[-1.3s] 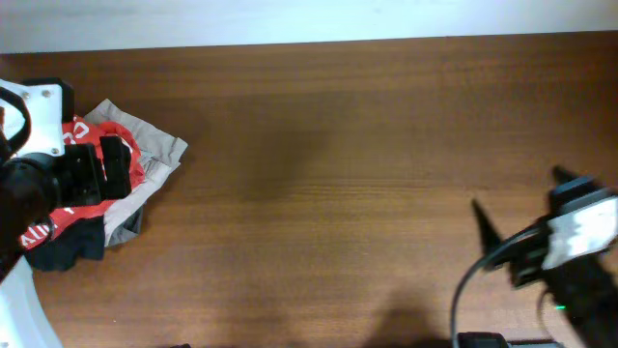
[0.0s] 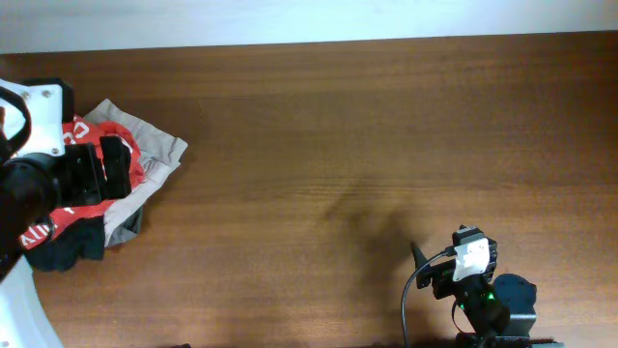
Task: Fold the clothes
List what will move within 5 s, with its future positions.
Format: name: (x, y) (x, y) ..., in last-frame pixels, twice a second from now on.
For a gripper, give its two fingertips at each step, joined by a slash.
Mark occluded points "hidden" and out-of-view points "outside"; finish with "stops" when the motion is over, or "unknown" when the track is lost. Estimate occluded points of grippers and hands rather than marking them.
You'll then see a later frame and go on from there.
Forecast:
robot's left gripper: (51, 159)/(126, 153) (51, 159)/(126, 153) (65, 123)/(143, 127) (144, 200)/(204, 209) (159, 219)/(213, 226) stops

